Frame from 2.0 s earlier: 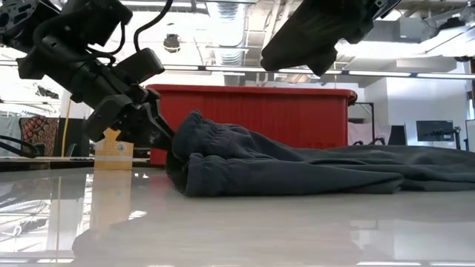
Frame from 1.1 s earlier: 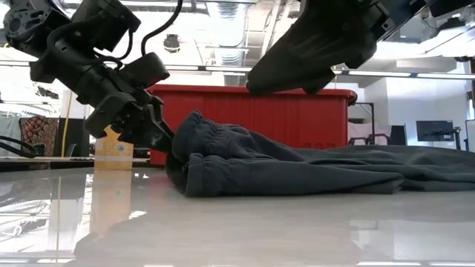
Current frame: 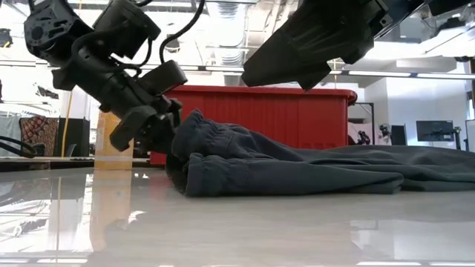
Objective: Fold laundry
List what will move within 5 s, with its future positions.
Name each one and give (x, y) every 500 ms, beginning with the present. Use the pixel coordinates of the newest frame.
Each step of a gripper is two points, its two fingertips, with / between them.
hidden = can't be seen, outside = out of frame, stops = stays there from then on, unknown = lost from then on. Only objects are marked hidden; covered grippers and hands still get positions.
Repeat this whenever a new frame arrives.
left gripper: (190, 165)/(194, 160) (197, 149)/(202, 145) (200, 144)/(205, 141) (197, 146)/(201, 143) (194, 148)/(199, 144) (189, 150)/(194, 146) (187, 151)/(191, 147) (188, 150)/(192, 147) (189, 150)/(194, 146) (181, 156)/(186, 152) (170, 167)/(176, 163)
right gripper: (247, 86)/(242, 78) (245, 86)/(240, 78) (229, 105)/(225, 98) (217, 153)/(213, 147) (229, 155)/(225, 149) (256, 120)/(252, 113) (276, 137)/(268, 128) (272, 131)/(255, 122) (241, 145)/(226, 131) (209, 205)/(203, 174) (224, 197)/(220, 177)

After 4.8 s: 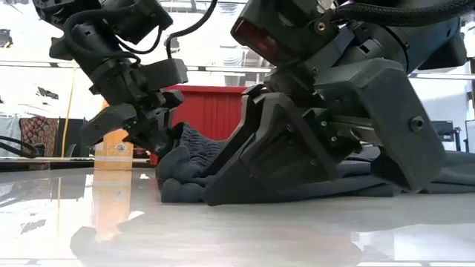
dark gray shorts: (306, 170) (303, 168) (331, 165) (332, 165) (333, 164) (335, 163) (334, 163) (333, 161) (328, 157) (325, 156) (282, 151)
left gripper: (175, 162)/(180, 158) (161, 175)/(168, 171) (192, 108)/(203, 105) (218, 117)/(227, 107) (244, 126)/(252, 110) (270, 135)/(276, 112) (273, 150)/(281, 116) (282, 159)/(292, 122) (290, 156)/(297, 134) (289, 156)/(293, 145) (209, 133)/(216, 124)
right gripper: (206, 202)/(202, 177) (252, 190)/(248, 178) (358, 158)/(353, 151) (353, 152)/(348, 144) (348, 145)/(343, 138) (343, 139)/(338, 131) (340, 139)/(336, 131) (328, 132)/(324, 125) (306, 119)/(302, 113) (306, 120)/(302, 112) (318, 92)/(314, 78)

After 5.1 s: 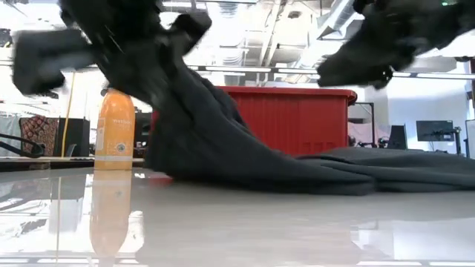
dark gray shorts: (271, 150) (232, 111) (233, 103) (248, 99) (241, 98) (235, 95) (223, 88) (215, 83) (215, 83) (215, 84) (220, 81)
left gripper: (189, 127)/(197, 119) (191, 19)/(197, 13) outside outside outside outside outside outside outside outside outside
right gripper: (321, 85)/(317, 70) (301, 85)/(297, 76) outside (328, 101)/(323, 93) (309, 162)/(301, 151) (303, 168)/(295, 162) (318, 139)/(311, 133) (309, 119)/(305, 112) (294, 134)/(289, 128) (296, 135)/(292, 129) (303, 117)/(299, 111)

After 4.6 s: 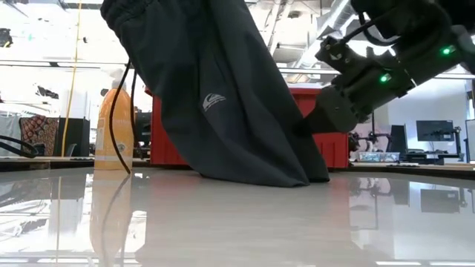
dark gray shorts: (215, 85) (221, 81) (227, 77) (232, 73) (207, 97) (182, 122) (168, 147) (186, 174) (194, 178) (223, 166) (260, 157)
left gripper: outside outside outside outside outside outside outside outside outside (70, 150)/(80, 142) (162, 133)/(170, 125)
right gripper: (297, 135)/(292, 129) (305, 112)/(300, 107) (312, 90)/(308, 84) (320, 67)/(315, 62) (352, 94)/(343, 86) (385, 120)/(370, 111) (384, 129)/(368, 117) (290, 88)/(284, 73) (269, 167)/(260, 160) (314, 158)/(306, 154) (333, 109)/(327, 102)

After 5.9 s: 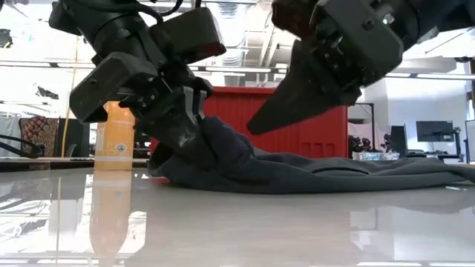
dark gray shorts: (295, 168) (295, 168) (299, 169) (304, 170) (309, 146) (326, 109) (351, 106) (372, 116) (376, 133) (367, 155) (364, 162)
left gripper: (213, 167)/(220, 159) (214, 167)/(221, 159) (213, 156)/(222, 148) (210, 142)/(224, 134) (214, 70)/(222, 64) (233, 114)/(243, 107) (241, 146)/(250, 141) (238, 129)/(247, 126) (232, 101)/(240, 97) (224, 66)/(230, 61) (226, 59)/(232, 53)
right gripper: (253, 134)/(247, 126) (235, 149)/(229, 140) (246, 165)/(240, 156) (264, 180)/(259, 173) (284, 184)/(278, 176) outside outside outside outside (363, 148)/(356, 142) (384, 136)/(374, 132)

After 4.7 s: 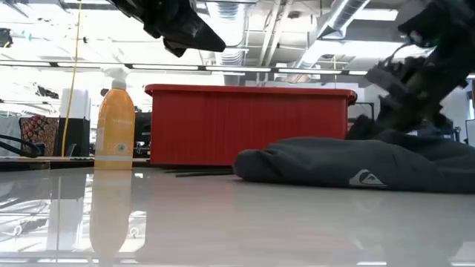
dark gray shorts: (364, 164) (365, 161) (365, 161) (372, 164) (380, 166) (383, 166) (387, 166) (389, 166) stops
left gripper: (220, 52)/(226, 46) (230, 64)/(236, 58) (268, 122)/(275, 117) (284, 157)/(290, 153) (285, 146)/(290, 143) (288, 137)/(294, 133) (288, 163)/(294, 160) (298, 164)/(304, 160) (308, 164)/(313, 161) (308, 134)/(314, 130) (300, 88)/(305, 84)
right gripper: (363, 148)/(356, 142) (398, 128)/(386, 126) (384, 138)/(375, 135) (400, 153)/(393, 149) (416, 147)/(410, 145) (413, 140)/(409, 138) (433, 160)/(428, 159) (438, 164)/(432, 163) (444, 168)/(437, 167) (431, 142)/(425, 141) (407, 99)/(403, 98)

